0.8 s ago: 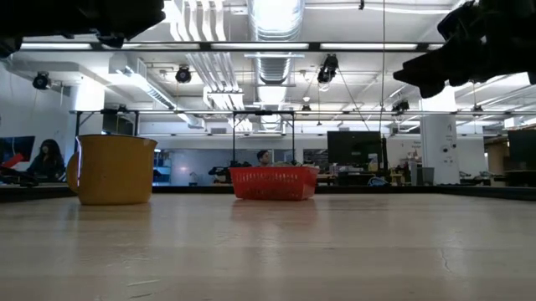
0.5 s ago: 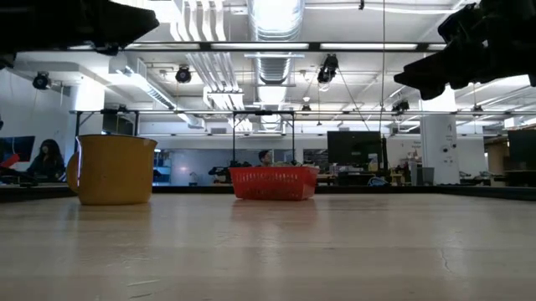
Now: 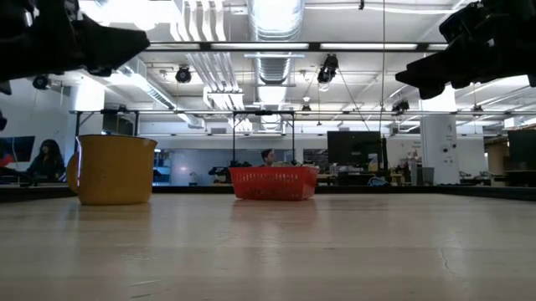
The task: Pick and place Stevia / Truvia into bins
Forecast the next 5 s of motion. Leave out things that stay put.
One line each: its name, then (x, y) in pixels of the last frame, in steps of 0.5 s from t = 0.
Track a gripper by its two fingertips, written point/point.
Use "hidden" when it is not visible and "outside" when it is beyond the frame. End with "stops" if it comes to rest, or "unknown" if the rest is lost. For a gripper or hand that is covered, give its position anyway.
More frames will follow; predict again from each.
robot's left gripper: (157, 50)/(153, 45) (147, 62)/(141, 57) (141, 88)/(130, 84) (141, 102)/(127, 100) (142, 103)/(128, 100) (142, 103)/(128, 100) (142, 102)/(129, 99) (142, 102)/(129, 100) (142, 103)/(128, 100) (145, 100)/(136, 97) (142, 88)/(131, 84)
robot's right gripper: (406, 69)/(396, 78) (407, 69)/(396, 77) (408, 68)/(397, 76) (429, 57)/(411, 64) (427, 65)/(411, 72) (430, 63)/(417, 67) (448, 54)/(432, 59) (436, 68)/(422, 72) stops

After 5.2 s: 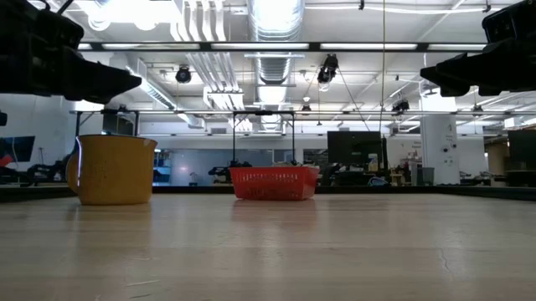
robot's left gripper: (142, 92)/(131, 88) (144, 101)/(132, 98) (144, 108)/(132, 105) stops

